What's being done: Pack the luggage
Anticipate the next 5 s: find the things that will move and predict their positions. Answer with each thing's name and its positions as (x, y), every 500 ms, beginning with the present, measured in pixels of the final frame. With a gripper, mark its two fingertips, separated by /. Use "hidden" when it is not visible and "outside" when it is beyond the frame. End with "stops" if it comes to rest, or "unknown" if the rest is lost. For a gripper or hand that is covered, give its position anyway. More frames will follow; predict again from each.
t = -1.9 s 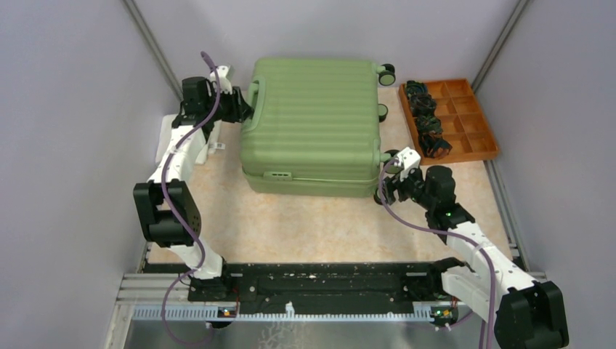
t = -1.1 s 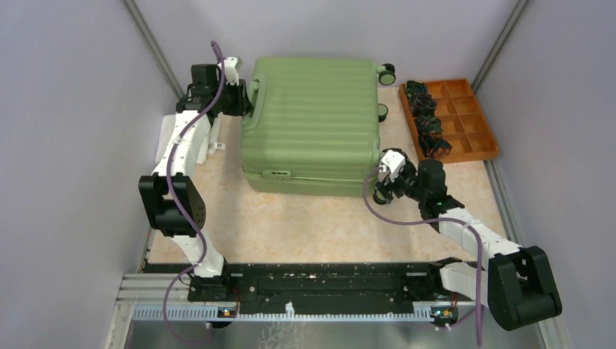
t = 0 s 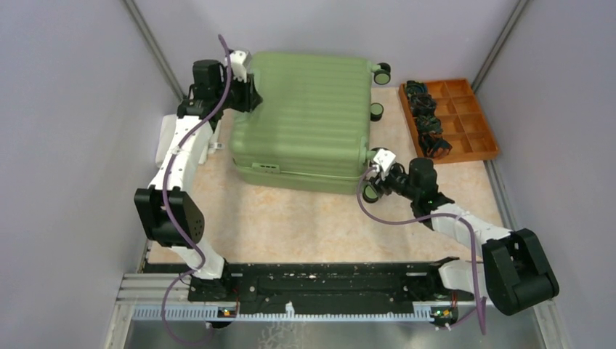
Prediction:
robot's left gripper: (253, 97)/(260, 99) (216, 123)/(234, 128) (212, 124)/(229, 130) (219, 124)/(231, 129) (248, 129)/(256, 134) (194, 133)/(218, 139) (206, 156)/(225, 161) (233, 156)/(247, 165) (237, 157)/(249, 166) (240, 157)/(254, 168) (256, 164)/(272, 183)
robot's right gripper: (363, 179)/(372, 166) (359, 180)/(365, 170) (356, 184)/(362, 174) (349, 196)/(355, 186) (340, 198)/(347, 188) (345, 198)/(354, 189) (356, 192)/(366, 184) (358, 188)/(369, 182) (359, 196)/(369, 189) stops

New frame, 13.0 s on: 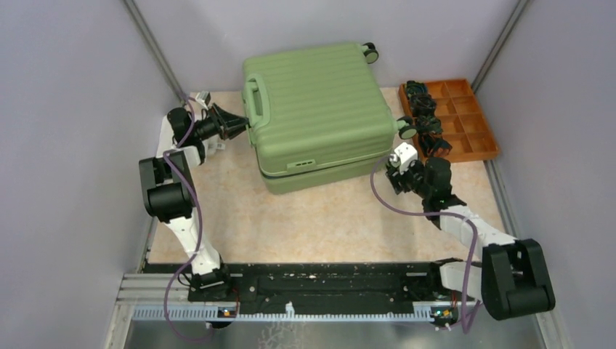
green hard-shell suitcase: (321, 116) (321, 115) (321, 115) (321, 114) (320, 114) (320, 115) (319, 116) (317, 120) (324, 124) (331, 126) (323, 126)
robot's left gripper: (249, 122)/(249, 118) (247, 122)/(247, 118) (248, 120)/(248, 116) (248, 119)/(248, 116) (247, 119)/(247, 115) (247, 117)/(247, 114) (248, 113)/(249, 109) (247, 111)/(249, 107) (250, 119)/(253, 116) (256, 124)/(258, 122) (219, 90)/(219, 90)
robot's right gripper: (388, 175)/(401, 164) (386, 159)/(396, 150) (386, 153)/(393, 147) (386, 152)/(389, 149) (389, 153)/(389, 153) (390, 154)/(390, 154) (384, 160)/(384, 160) (374, 168)/(374, 168) (343, 200)/(343, 199) (343, 202)/(354, 191) (376, 187)/(388, 177)

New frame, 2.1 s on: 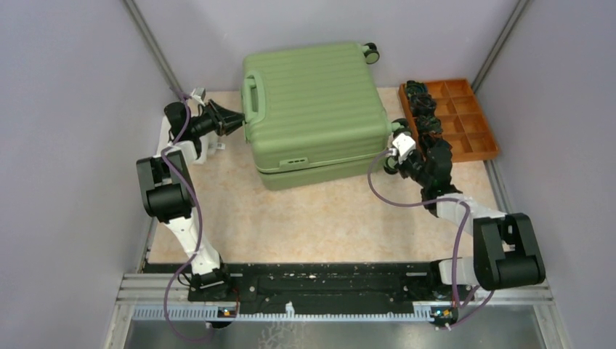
green hard-shell suitcase: (320, 114) (320, 115) (319, 118) (316, 121) (331, 125) (327, 126) stops
robot's left gripper: (247, 118)/(247, 115) (247, 116)/(247, 113) (248, 111)/(249, 107) (246, 114)/(248, 111) (258, 122)/(261, 120) (250, 123)/(252, 120) (209, 80)/(209, 80) (245, 123)/(256, 120) (236, 123)/(245, 119) (241, 130)/(248, 124) (246, 130)/(253, 124)
robot's right gripper: (390, 154)/(390, 154) (389, 155)/(389, 155) (381, 163)/(381, 163) (374, 171)/(374, 171) (335, 216)/(335, 216) (356, 191)/(369, 181) (378, 187)/(389, 177) (383, 189)/(397, 175) (395, 189)/(410, 175) (388, 186)/(400, 171) (387, 177)/(392, 170)

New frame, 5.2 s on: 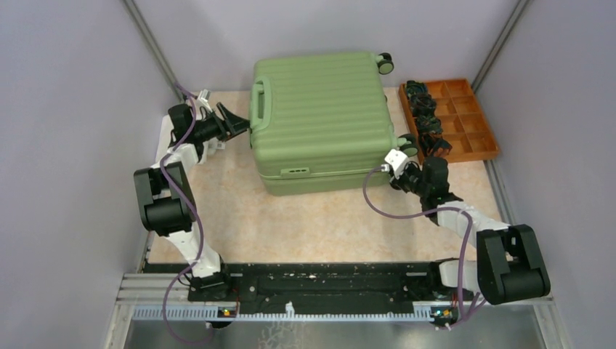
robot's left gripper: (247, 128)/(253, 122) (247, 127)/(253, 122) (248, 127)/(253, 122) (249, 126)/(254, 122) (249, 127)/(254, 121) (247, 126)/(253, 118) (253, 115)/(254, 113) (256, 109)/(256, 109) (255, 114)/(255, 113) (246, 124)/(249, 118) (254, 128)/(256, 121)
robot's right gripper: (392, 171)/(393, 169) (394, 164)/(400, 157) (394, 156)/(394, 156) (396, 158)/(407, 153) (408, 166)/(426, 182) (415, 157)/(426, 179) (404, 159)/(409, 180) (397, 153)/(396, 172) (397, 153)/(394, 166) (396, 153)/(394, 158) (395, 157)/(395, 157)

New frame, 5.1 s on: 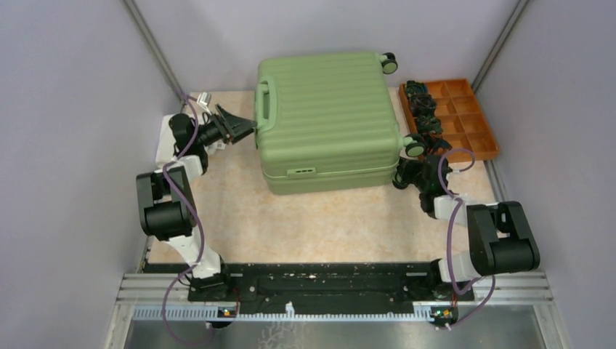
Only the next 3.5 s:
robot's right gripper: (395, 157)/(395, 157) (395, 157)/(395, 157) (397, 157)/(397, 158) (401, 159)/(400, 159) (405, 165)/(405, 165) (407, 169)/(407, 169) (402, 171)/(402, 171) (401, 174)/(401, 174)

